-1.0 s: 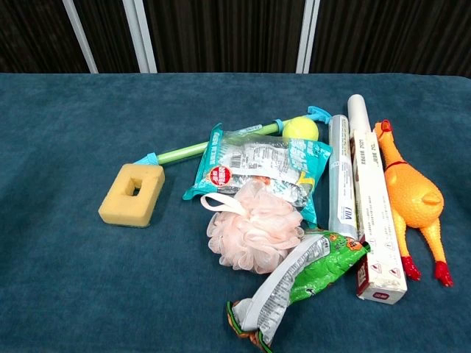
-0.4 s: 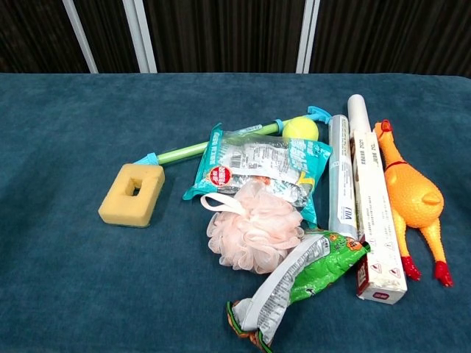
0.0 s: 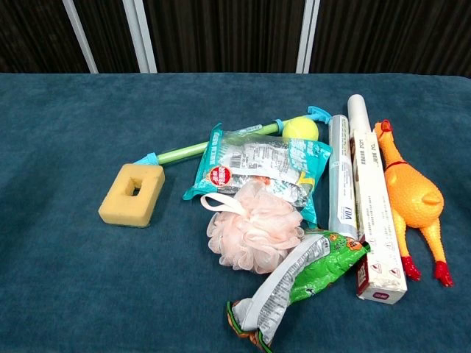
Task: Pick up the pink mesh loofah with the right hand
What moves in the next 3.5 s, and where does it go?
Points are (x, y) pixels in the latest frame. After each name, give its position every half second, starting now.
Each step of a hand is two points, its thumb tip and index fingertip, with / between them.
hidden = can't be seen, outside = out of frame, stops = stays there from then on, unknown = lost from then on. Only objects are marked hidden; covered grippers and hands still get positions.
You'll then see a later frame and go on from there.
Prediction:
pink mesh loofah: (255, 227) (255, 227) (255, 227) (255, 227) (253, 229) (251, 220) (248, 191) (294, 93)
robot hand: outside outside (394, 152)/(338, 53) (311, 215)/(244, 120) (271, 242)/(212, 155) (253, 241)/(204, 163) (246, 206)/(216, 143) (288, 98)/(266, 54)

